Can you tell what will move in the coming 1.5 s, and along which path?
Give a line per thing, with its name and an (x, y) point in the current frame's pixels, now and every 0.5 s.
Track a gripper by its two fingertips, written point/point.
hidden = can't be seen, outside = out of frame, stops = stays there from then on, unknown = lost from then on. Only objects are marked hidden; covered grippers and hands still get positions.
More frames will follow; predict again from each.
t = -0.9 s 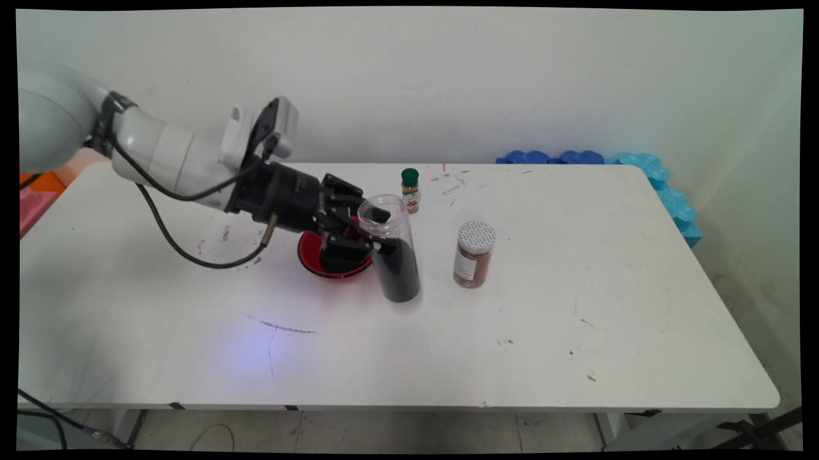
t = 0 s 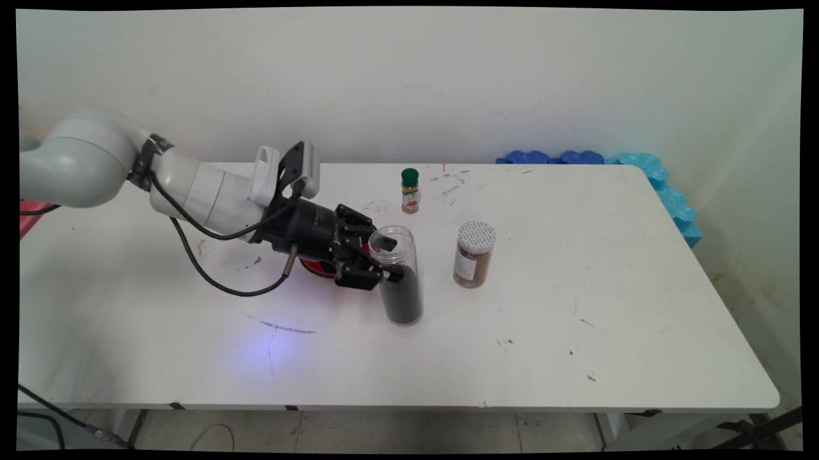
robot gripper: (402, 276)/(395, 247) (408, 283)/(400, 253) (404, 287)/(398, 257) (400, 293)/(393, 256)

